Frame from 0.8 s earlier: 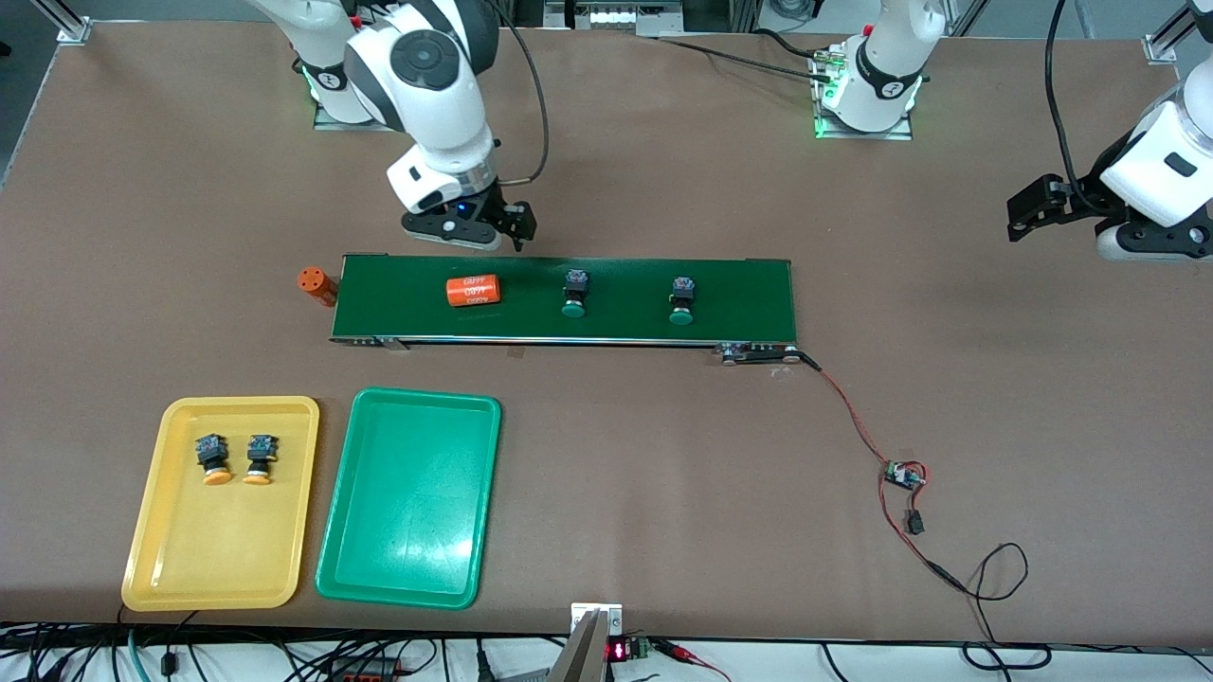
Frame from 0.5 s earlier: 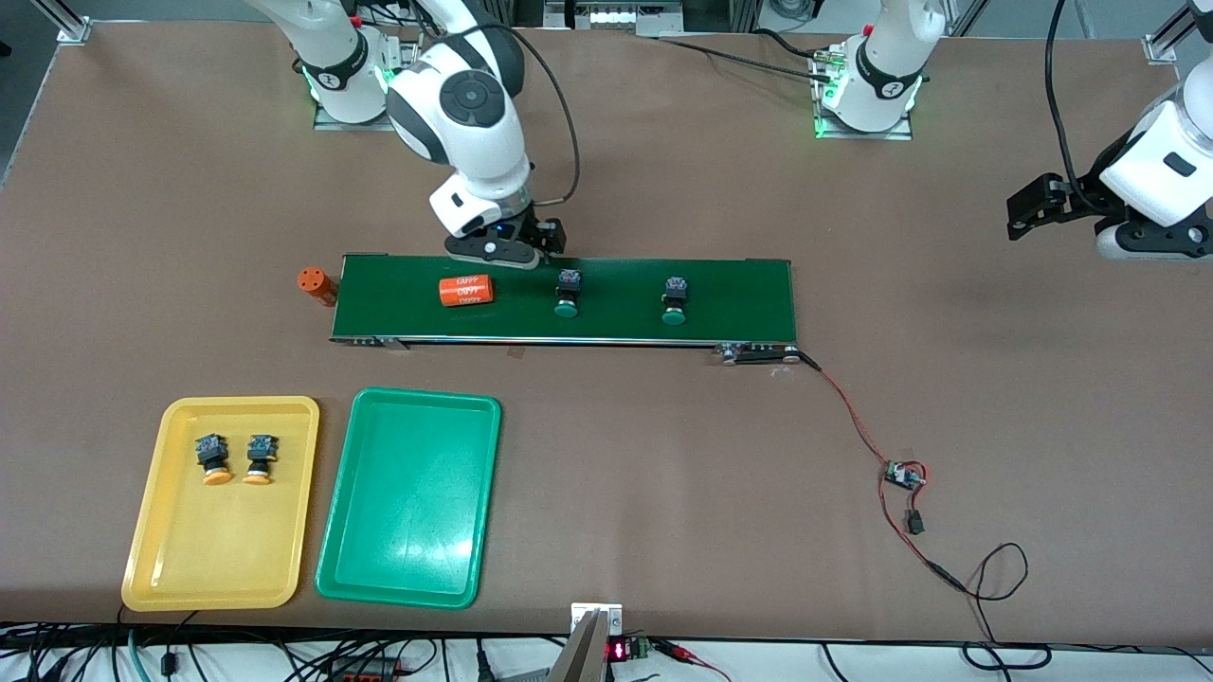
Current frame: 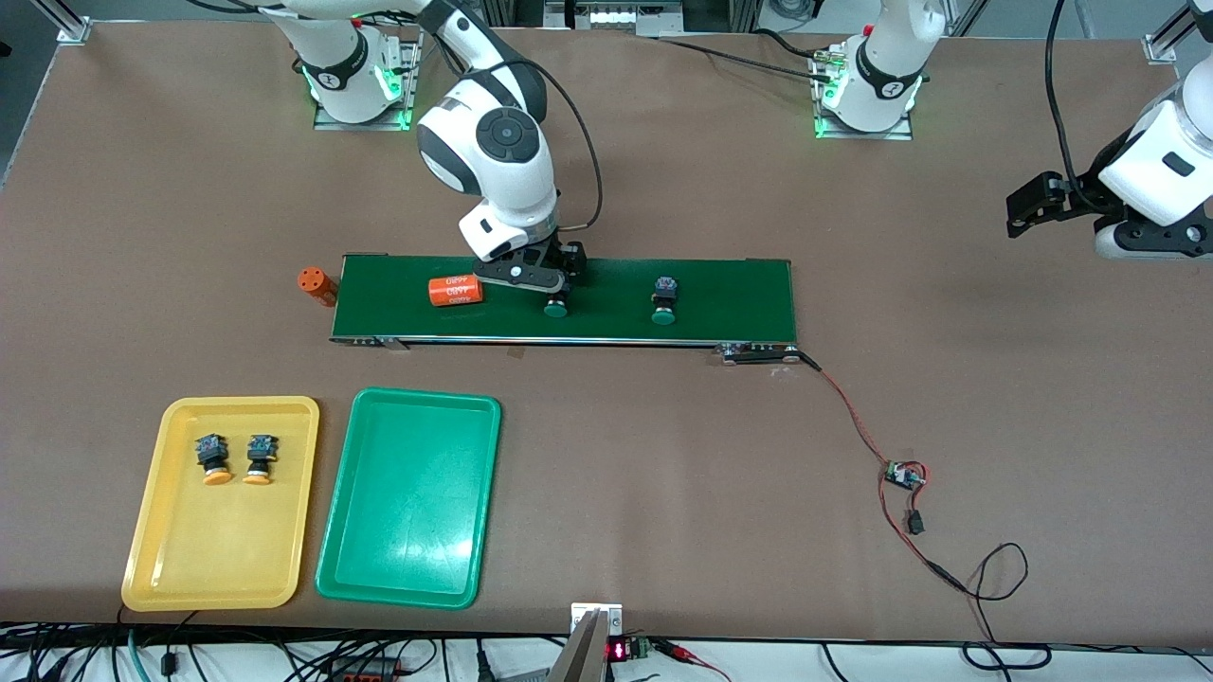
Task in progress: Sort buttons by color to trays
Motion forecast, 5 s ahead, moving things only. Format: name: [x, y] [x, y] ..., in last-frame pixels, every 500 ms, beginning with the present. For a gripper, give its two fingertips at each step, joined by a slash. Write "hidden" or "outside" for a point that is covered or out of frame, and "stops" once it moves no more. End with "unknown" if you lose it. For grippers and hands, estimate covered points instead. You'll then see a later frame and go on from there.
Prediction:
green push button: [557, 292] [547, 294] hidden hidden hidden hidden hidden [407, 458] stops
green push button: [663, 299] [653, 299] [642, 299] [632, 299] [621, 299] [610, 299] [600, 299] [590, 299] [580, 299] [569, 299] [558, 299]
orange cylinder with white print: [455, 290] [444, 290] [434, 290] [426, 290] hidden hidden hidden hidden [368, 288] [361, 288] [351, 288]
robot's right gripper: [514, 269]/[565, 278] [516, 275]/[566, 284] [512, 289]/[547, 296] [489, 327]/[512, 331] [384, 406]/[409, 407] [396, 450]/[419, 450] [389, 460]/[426, 461] [385, 427]/[441, 429] [446, 342]/[502, 349] [516, 281]/[569, 292] [526, 285]/[577, 295]

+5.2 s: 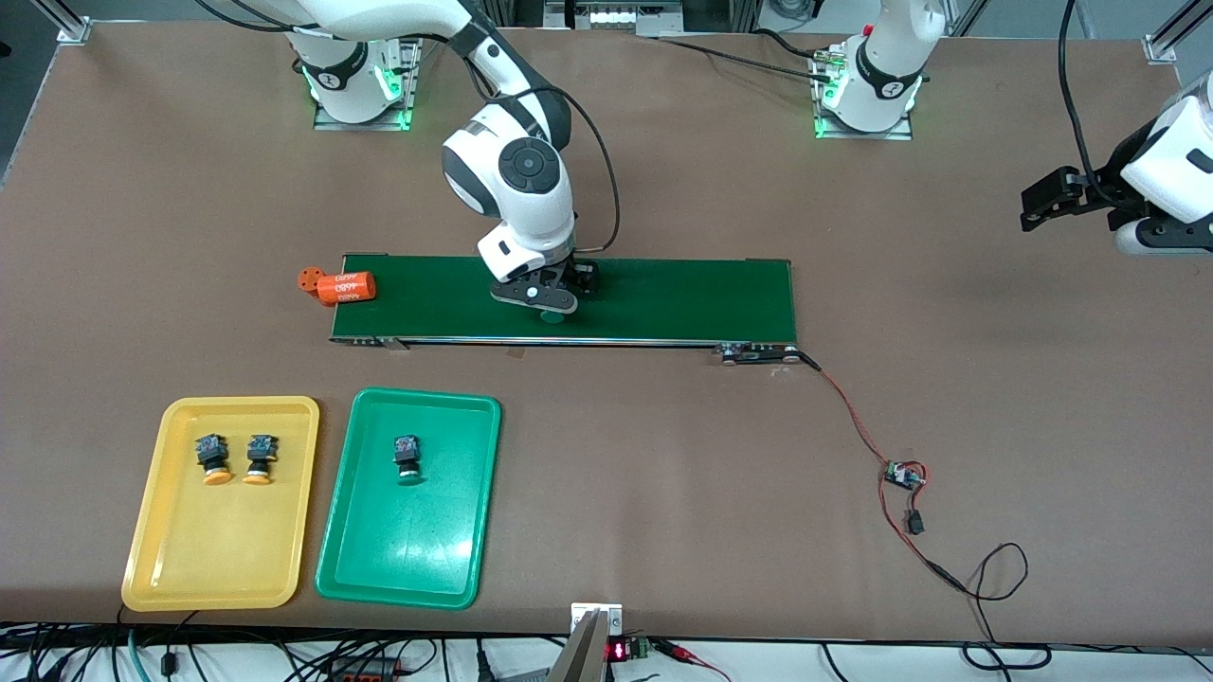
green push button: [553, 299] [539, 312] [525, 324] [497, 352] hidden [445, 479] [451, 491] stops
orange cylinder with white print: [347, 288] [328, 310] [309, 333] [299, 354] stops
robot's right gripper: [529, 284]/[579, 294] [529, 289]/[567, 295] [529, 306]/[551, 310] [470, 364]/[495, 367] [421, 446]/[445, 448] [444, 472]/[466, 474] [402, 477]/[454, 481] [323, 406]/[389, 411] [135, 291]/[211, 296] [80, 224]/[157, 228] [110, 223]/[185, 225]

